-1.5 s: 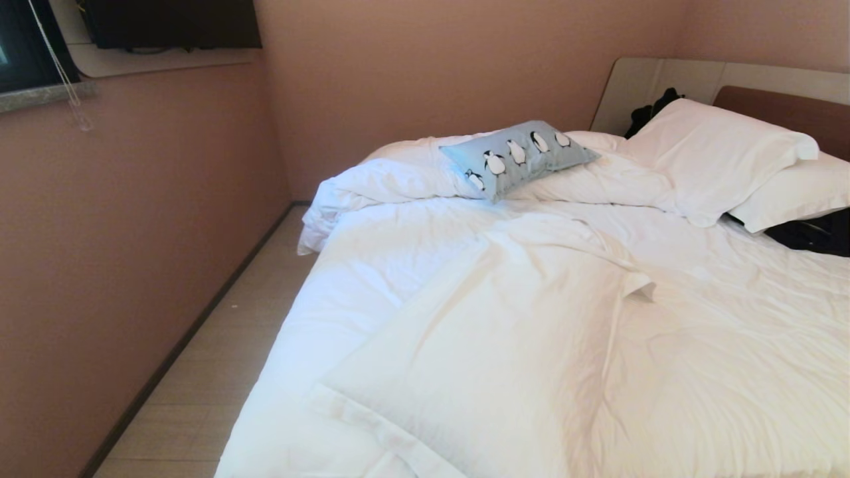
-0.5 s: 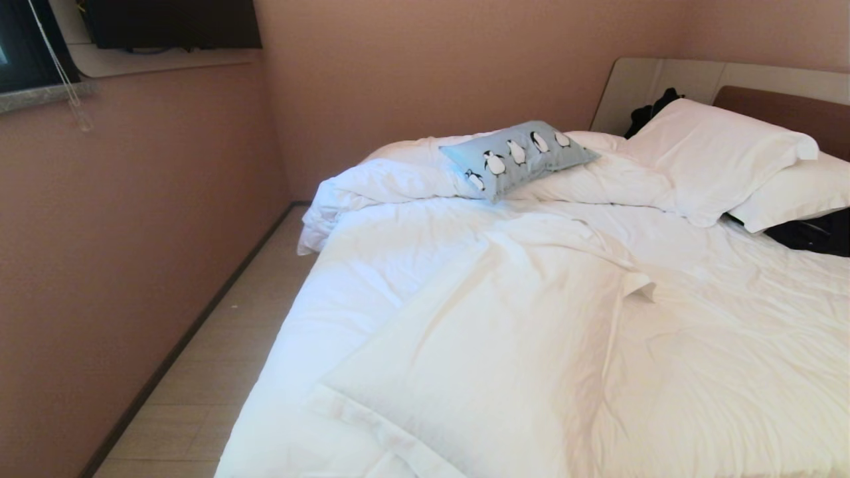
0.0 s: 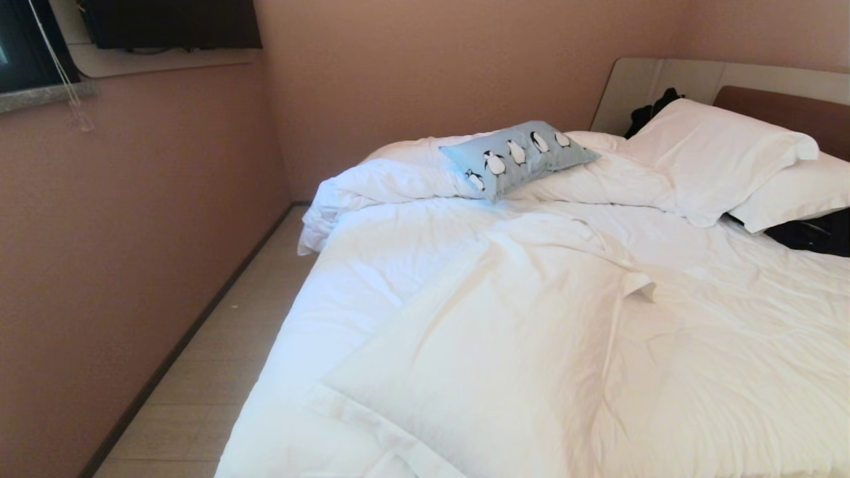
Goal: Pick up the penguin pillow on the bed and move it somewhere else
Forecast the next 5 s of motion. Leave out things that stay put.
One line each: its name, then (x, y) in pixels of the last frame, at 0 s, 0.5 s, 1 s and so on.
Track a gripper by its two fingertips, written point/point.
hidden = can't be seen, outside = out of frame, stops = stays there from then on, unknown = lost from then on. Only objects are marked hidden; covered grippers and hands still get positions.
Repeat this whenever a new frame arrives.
robot's right gripper: outside outside (838, 375)/(838, 375) (696, 310)/(696, 310) (640, 292)/(640, 292) (622, 302)/(631, 304) (602, 299)/(633, 307) (565, 329)/(606, 345) (562, 327)/(603, 351) (576, 329)/(621, 349) (593, 342)/(644, 360)

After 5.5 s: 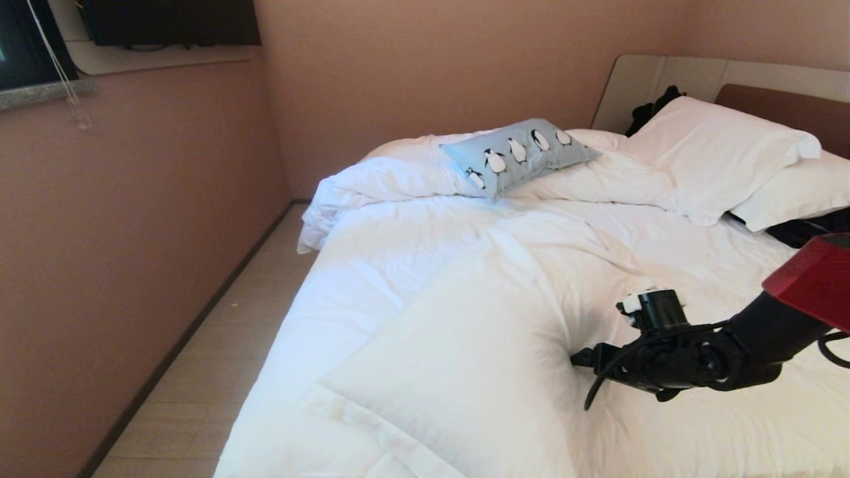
white pillow: (486, 358) (479, 357) (473, 353) (469, 343) (466, 336) (464, 339) (464, 341) (465, 338) (483, 328) (585, 334) (689, 323)
robot's right gripper: (577, 346)/(628, 361) (548, 341)/(596, 352) (526, 317)/(569, 331) (513, 282)/(552, 301) (505, 258)/(540, 282) (500, 283)/(528, 300) (512, 291)/(517, 294) (525, 268)/(529, 271) (565, 218)/(566, 219) (607, 184)/(608, 185) (659, 153)/(659, 154)

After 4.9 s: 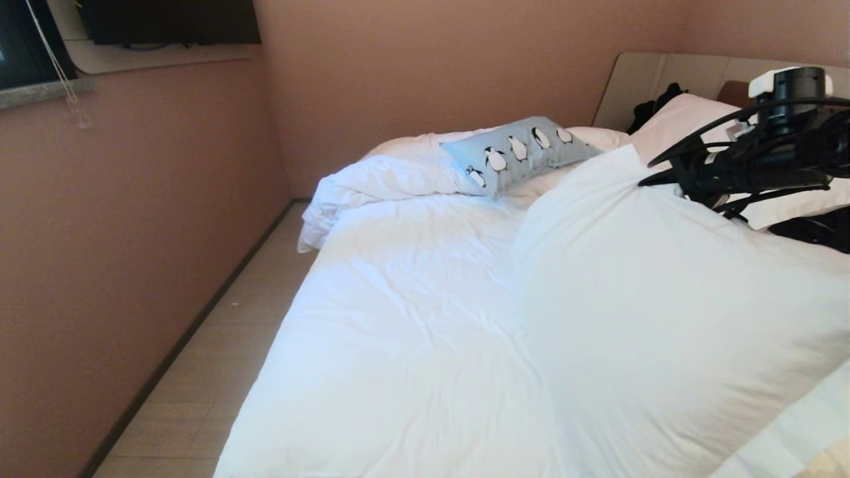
white pillow: (680, 325) (710, 318) (699, 305) (653, 274) (664, 260) (678, 254) (687, 251) (693, 247) (699, 245) (694, 244) (696, 235)
robot's right gripper: (645, 161)/(646, 162) (684, 138)/(685, 140) (704, 124)/(705, 125) (714, 114)/(715, 115) (721, 107)/(722, 108) (741, 95)/(741, 96) (757, 81)/(758, 83) (771, 72)/(771, 73) (775, 69)/(775, 70) stops

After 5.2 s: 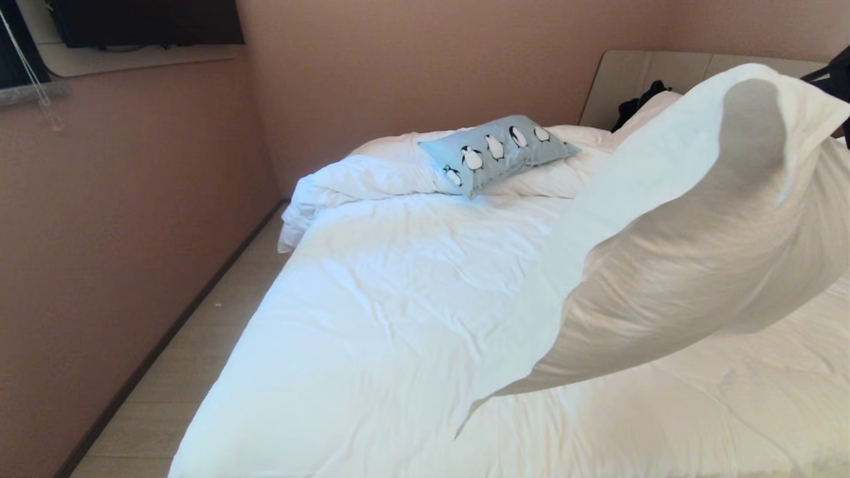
white pillow: (699, 231) (704, 254) (708, 255) (708, 256) (719, 262) (716, 263) (715, 264) (725, 271) (727, 276) (720, 276) (718, 283)
robot's right gripper: (782, 70)/(782, 72) (787, 69)/(788, 70) (794, 68)/(794, 70) (804, 66)/(804, 67) (806, 67)/(806, 68) (807, 68)/(808, 69) (808, 68)/(808, 69) (808, 68)/(808, 70) (805, 72)/(805, 73) (799, 75)/(800, 76) (791, 82)/(792, 83)

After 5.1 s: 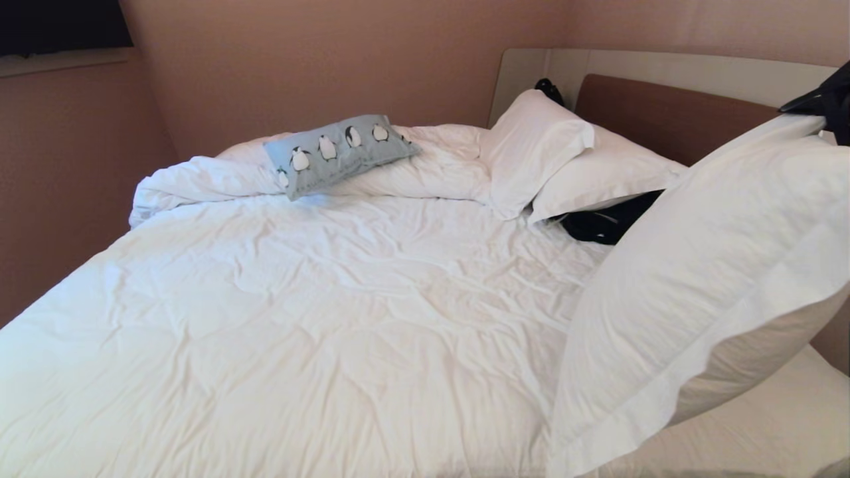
white pillow: (717, 284) (746, 294) (747, 314) (747, 334) (693, 339) (630, 344) (601, 352) (588, 354) (572, 352) stops
robot's right gripper: (790, 83)/(790, 84) (806, 88)/(806, 89) (835, 93)/(836, 94) (763, 142)/(764, 143) (664, 187)/(665, 187) (584, 239)/(585, 239) (558, 265)/(561, 265) (544, 249)/(577, 255) (555, 213)/(602, 224) (665, 194)/(700, 207) (703, 284)/(703, 284)

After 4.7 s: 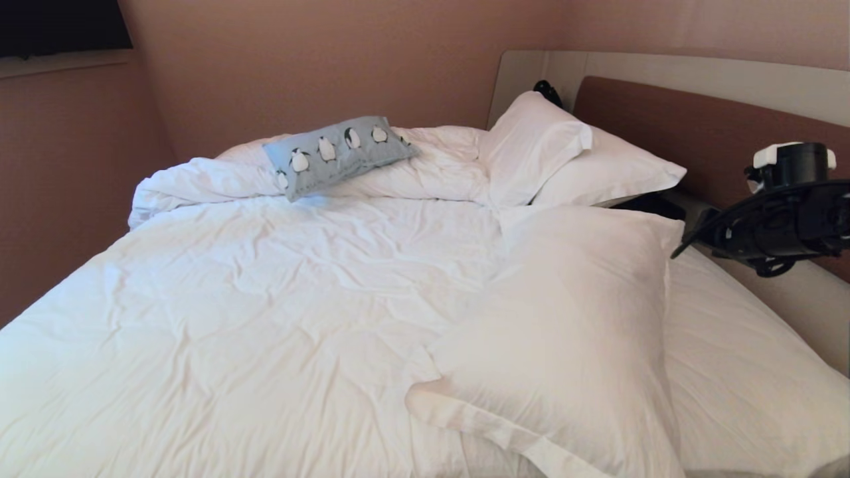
white pillow: (566, 351) (566, 351) (566, 351) (566, 351) (566, 351) (556, 344) (544, 336) (532, 325) (524, 318) (527, 319) (553, 308)
robot's right gripper: (682, 220)/(708, 230) (701, 310)/(701, 310) (675, 312)/(676, 312) (658, 319)/(687, 327) (649, 318)/(694, 329) (616, 296)/(663, 308) (583, 275)/(628, 289) (549, 272)/(590, 292) (525, 273)/(562, 294) (559, 260)/(568, 266) (613, 228)/(614, 229)

